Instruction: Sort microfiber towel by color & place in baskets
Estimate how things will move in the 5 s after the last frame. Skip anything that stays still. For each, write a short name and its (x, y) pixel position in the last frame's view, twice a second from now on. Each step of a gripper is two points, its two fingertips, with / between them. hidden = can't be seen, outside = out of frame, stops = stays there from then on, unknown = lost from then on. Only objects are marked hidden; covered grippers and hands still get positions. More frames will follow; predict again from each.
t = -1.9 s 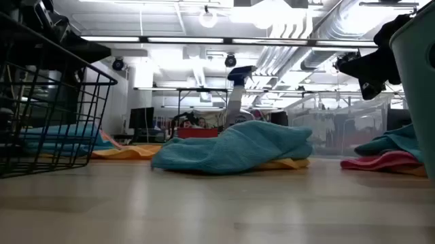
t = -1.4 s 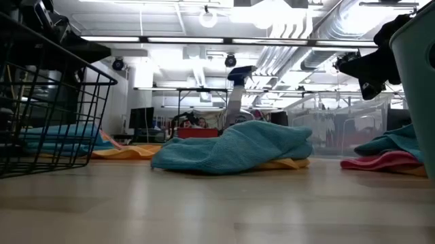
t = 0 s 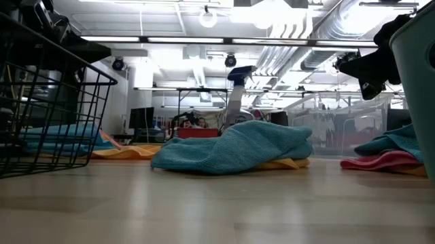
robot's right gripper: (340, 69)/(340, 69) (340, 69)/(340, 69) (340, 69)/(340, 69) (340, 69)/(340, 69) (340, 69)/(340, 69) (340, 69)/(340, 69) (340, 69)/(340, 69) (340, 69)/(340, 69) (340, 28)/(339, 28) outside (255, 30)/(260, 45)

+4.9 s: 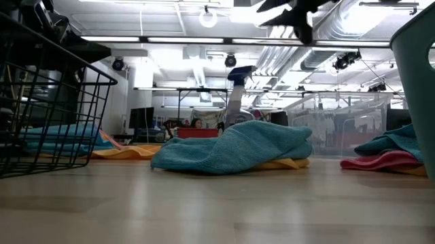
teal microfiber towel: (235, 148) (235, 148) (235, 149) (223, 91) (294, 69) (326, 85) (337, 114) (337, 109) (335, 116) (333, 127) (333, 130)
robot's right gripper: (255, 16)/(259, 28) (265, 88)/(258, 101) (264, 138)/(251, 137) (238, 39)/(238, 39) (302, 18)/(302, 18) (313, 51)/(313, 51) (329, 88)/(329, 88) (337, 74)/(337, 74) (337, 85)/(337, 85) (322, 109)/(322, 109) (323, 113)/(323, 114)

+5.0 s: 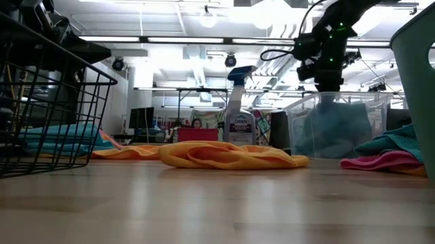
teal microfiber towel: (333, 130) (332, 139) stops
orange microfiber towel: (232, 157) (232, 157) (232, 157) (232, 157) (232, 157) (227, 143) (167, 19) (102, 2) (68, 73) (34, 144) (34, 144)
robot's right gripper: (323, 113)/(323, 114) (316, 94)/(319, 96) (261, 24)/(262, 41) (244, 110)/(244, 112) (222, 152)/(224, 146) (236, 160)/(236, 160) outside outside outside outside (208, 22)/(211, 41)

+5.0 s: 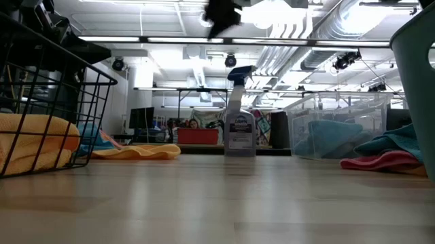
teal microfiber towel: (398, 142) (398, 142) (398, 142) (323, 74) (279, 5) (377, 15) (337, 59) (323, 102) (325, 121) (325, 125) (325, 126)
pink microfiber towel: (385, 161) (385, 161) (385, 161) (387, 158) (388, 155) stops
robot's right gripper: (208, 22)/(211, 41) (377, 96)/(387, 100) outside (380, 58)/(380, 59) outside outside (319, 34)/(319, 34) (322, 71)/(322, 71) (326, 93)/(334, 93) (318, 29)/(331, 50) (407, 113)/(430, 114)

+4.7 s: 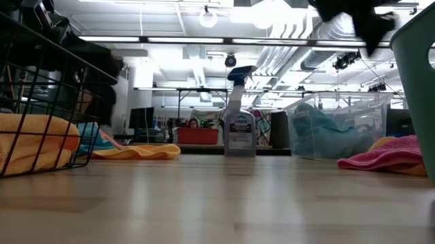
pink microfiber towel: (388, 155) (387, 149) (386, 144) (385, 140) hidden hidden hidden hidden hidden hidden hidden
robot's right gripper: (357, 42)/(370, 59) (393, 134)/(418, 137) (406, 162)/(418, 156) (364, 84)/(364, 84) outside outside outside outside outside outside (364, 11)/(382, 56)

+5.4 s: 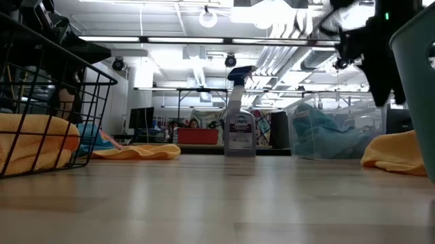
orange microfiber towel: (401, 154) (401, 154) (386, 148) (175, 35) (124, 47) (72, 59) (30, 72) (26, 87) (22, 102) (20, 108) (20, 108)
robot's left gripper: (112, 54)/(112, 54) (112, 54)/(112, 54) (112, 54)/(112, 54) (112, 54)/(112, 54) (112, 54)/(112, 54) (112, 54)/(112, 54) (112, 54)/(112, 54) (112, 54)/(112, 54) (112, 54)/(112, 54) (116, 25)/(116, 24) (116, 64)/(126, 59)
robot's right gripper: (379, 108)/(399, 106) (399, 152)/(425, 144) (363, 139)/(364, 139) outside outside outside outside/(46, 8) (119, 16)/(130, 54) (261, 81)/(261, 93) (315, 60)/(332, 86) (280, 52)/(288, 68)

